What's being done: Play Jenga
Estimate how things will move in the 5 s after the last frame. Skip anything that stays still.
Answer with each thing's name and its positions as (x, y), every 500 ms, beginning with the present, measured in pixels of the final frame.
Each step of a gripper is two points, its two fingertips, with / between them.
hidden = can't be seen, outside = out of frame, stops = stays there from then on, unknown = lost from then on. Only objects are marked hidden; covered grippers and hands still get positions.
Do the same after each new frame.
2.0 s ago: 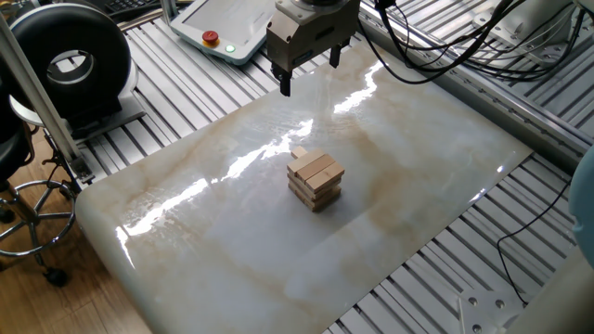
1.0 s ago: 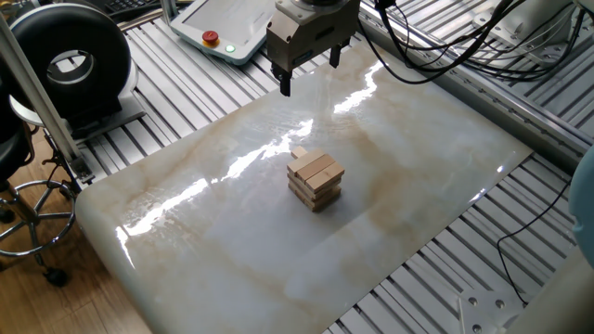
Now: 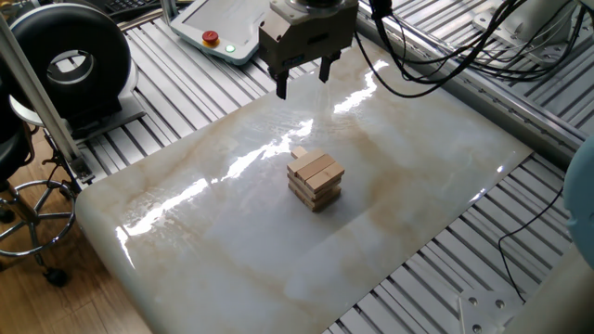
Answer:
gripper: (293, 91)/(314, 83) (293, 85)/(313, 76) (297, 82)/(315, 72) (309, 65)/(326, 52) (307, 54)/(325, 42) (296, 50)/(315, 40) (294, 50)/(314, 39) (287, 62)/(305, 51) (280, 80)/(297, 69) (280, 98)/(296, 86) (281, 110)/(297, 99)

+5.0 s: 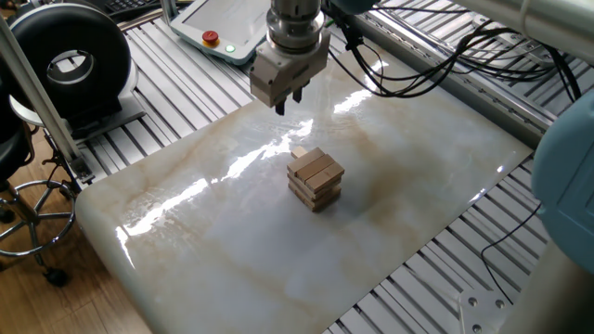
gripper: (281, 111)/(297, 99) (287, 114)/(303, 101) (287, 117)/(302, 104) (281, 118)/(297, 106) (283, 120)/(298, 108) (281, 125)/(302, 112) (285, 131)/(310, 115) (286, 140)/(311, 124) (286, 149)/(309, 134) (287, 152)/(310, 136) (289, 156)/(311, 139)

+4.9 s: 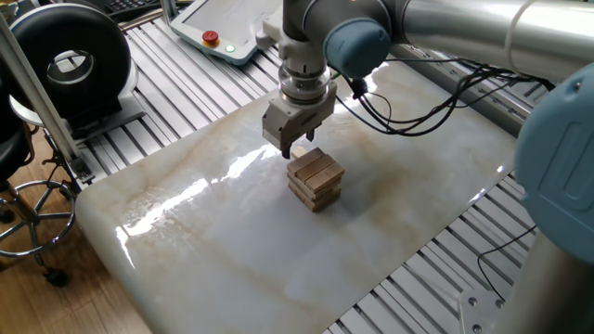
gripper: (288, 154)/(311, 138) (290, 158)/(313, 142) (291, 162)/(313, 145) (290, 162)/(312, 146) (293, 159)/(308, 148) (295, 157)/(307, 150) (298, 157)/(306, 152) (301, 159)/(309, 154) (299, 159)/(307, 154) stops

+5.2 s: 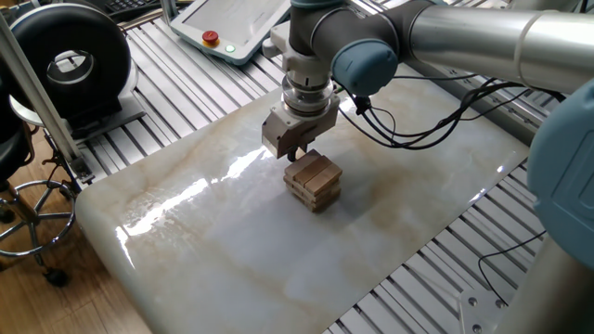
wooden Jenga block: (306, 162) (306, 162) (306, 162) (306, 161) (307, 161) (308, 161) (309, 160) (311, 160) (312, 159) (314, 157) (318, 154)

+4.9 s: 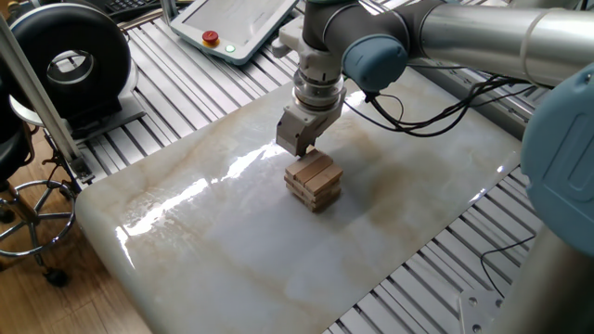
wooden Jenga block: (316, 155) (323, 150) (328, 148) (337, 140) (342, 133) (344, 129) (343, 128) (344, 128) (344, 129) (343, 130) (340, 131)
gripper: (304, 153)/(310, 147) (308, 148)/(314, 143) (312, 145)/(318, 140) (320, 139)/(325, 133) (326, 131)/(332, 125) (328, 127)/(333, 120) (327, 126)/(331, 120) (328, 128)/(332, 121) (331, 130)/(332, 123) stops

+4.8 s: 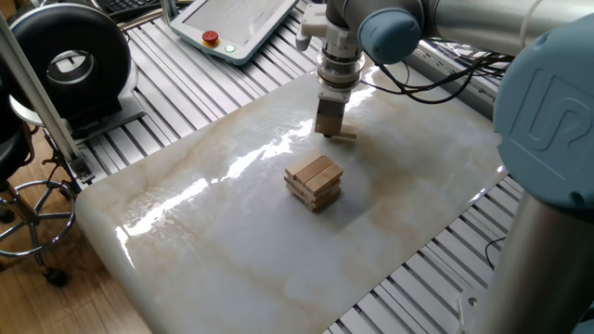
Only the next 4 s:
gripper: (327, 132)/(329, 125) (325, 132)/(326, 124) (323, 136)/(326, 122) (324, 135)/(326, 121) (324, 132)/(326, 117) (324, 125)/(326, 110) (324, 121)/(326, 106) stops

